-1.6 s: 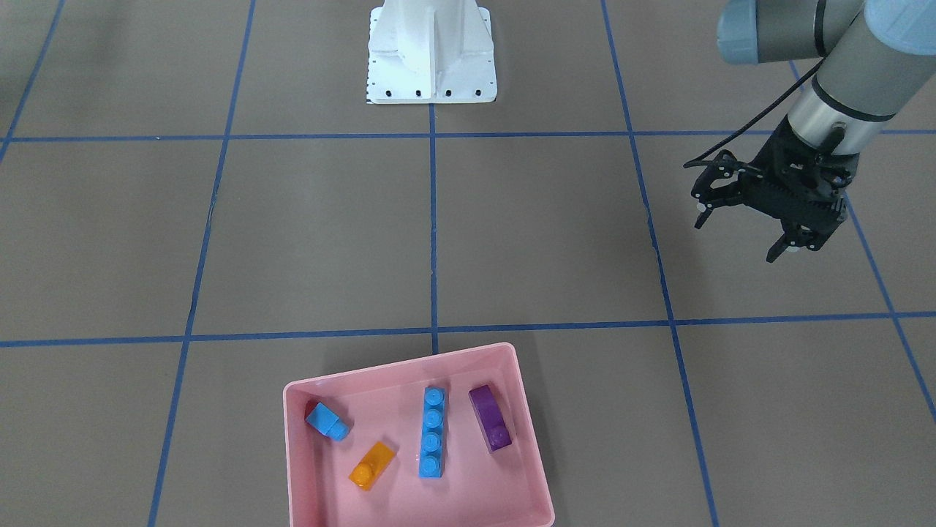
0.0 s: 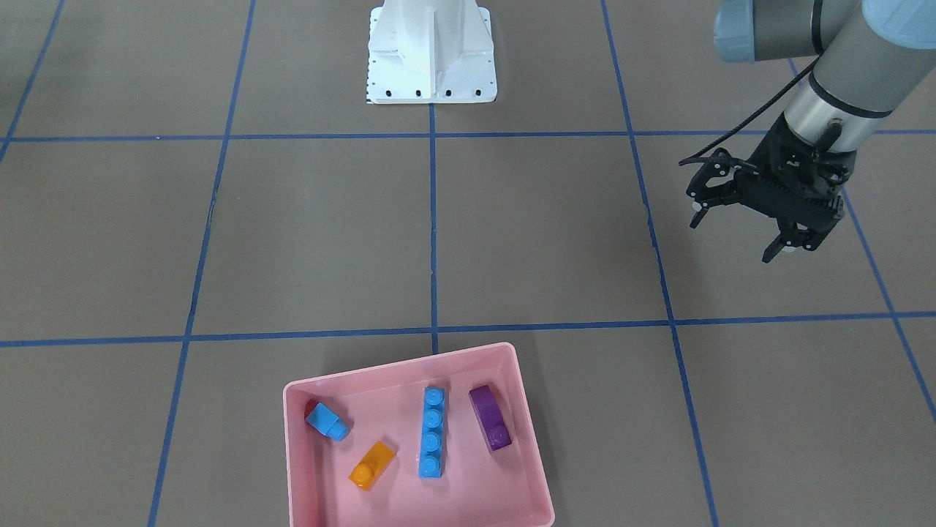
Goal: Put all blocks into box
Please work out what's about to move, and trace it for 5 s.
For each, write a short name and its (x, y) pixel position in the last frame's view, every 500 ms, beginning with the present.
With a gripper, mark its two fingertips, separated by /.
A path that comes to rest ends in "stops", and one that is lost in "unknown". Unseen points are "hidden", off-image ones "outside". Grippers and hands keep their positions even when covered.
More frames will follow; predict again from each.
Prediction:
green block: hidden hidden hidden hidden hidden (156, 312) (214, 346) (304, 399) (384, 445) (396, 429) (402, 418)
robot's left gripper: (762, 257)/(696, 226) (763, 257)/(697, 226) (790, 259)/(722, 230) (847, 259)/(775, 233) (871, 254)/(798, 230) (893, 247)/(819, 229) stops
robot's right gripper: outside outside outside outside outside (99, 310)/(72, 314) (259, 372)/(233, 372) (353, 429)/(326, 426) (393, 459)/(368, 454) (400, 437)/(374, 432) (415, 422)/(357, 412)

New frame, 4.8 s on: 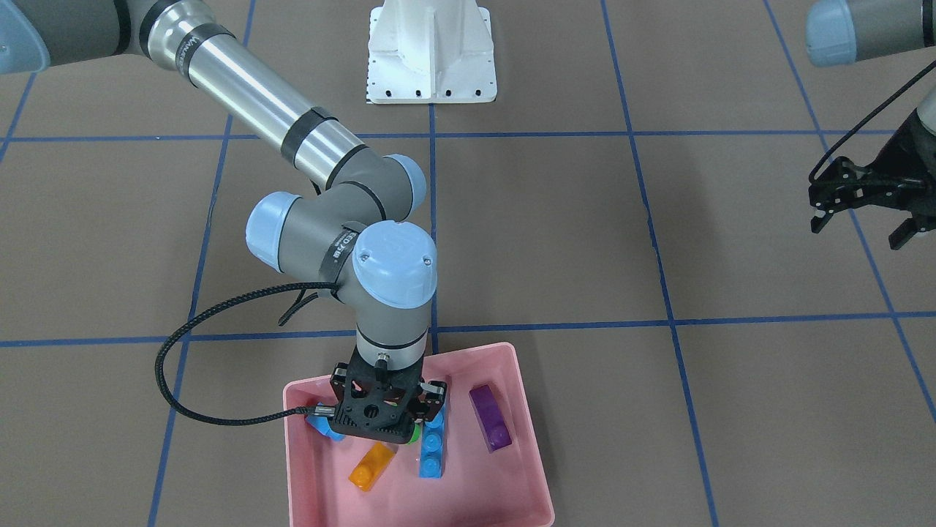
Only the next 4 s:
robot's left gripper: (891, 245)/(817, 229) (893, 239)/(821, 225) (906, 223)/(839, 213) outside/(893, 187) outside outside outside outside outside
robot's right gripper: (406, 427)/(366, 420) (399, 407)/(328, 400) (295, 392)/(213, 396) (126, 394)/(39, 408) outside outside outside outside outside

